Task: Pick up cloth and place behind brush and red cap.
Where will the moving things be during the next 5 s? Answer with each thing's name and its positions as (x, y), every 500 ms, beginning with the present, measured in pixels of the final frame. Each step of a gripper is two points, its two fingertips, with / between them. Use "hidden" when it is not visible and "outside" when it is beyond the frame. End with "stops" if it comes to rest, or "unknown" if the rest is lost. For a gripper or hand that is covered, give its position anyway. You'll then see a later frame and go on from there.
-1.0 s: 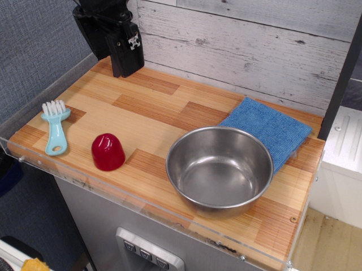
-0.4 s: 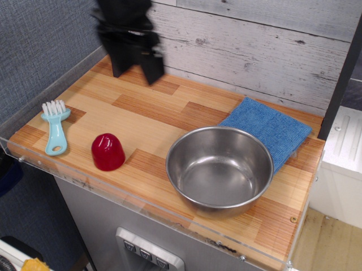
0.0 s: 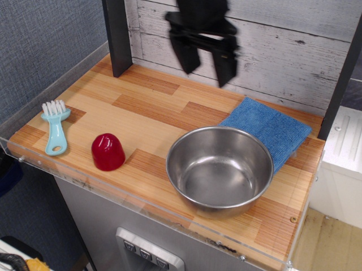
blue cloth: (261, 134) (261, 134) (261, 134) (261, 134) (258, 135) (250, 135) (229, 128) (209, 116) (172, 107) (138, 104) (103, 101)
black robot gripper: (188, 74)/(222, 87) (225, 98)/(260, 116) (236, 116)/(270, 135) (248, 124)/(280, 146) (246, 130)/(276, 151) (236, 131)/(267, 151) (217, 125)/(249, 141) (197, 111)/(227, 126) (162, 102)/(190, 115) (127, 99)/(156, 110) (92, 96)/(121, 106)

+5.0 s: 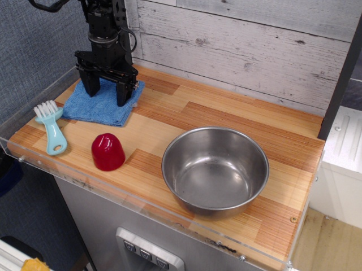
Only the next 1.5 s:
blue cloth: (103, 101) (106, 101) (111, 100) (111, 100)
black robot gripper: (92, 96)/(121, 106) (94, 92)/(124, 101) (97, 64)/(131, 75) (105, 43)/(141, 55)

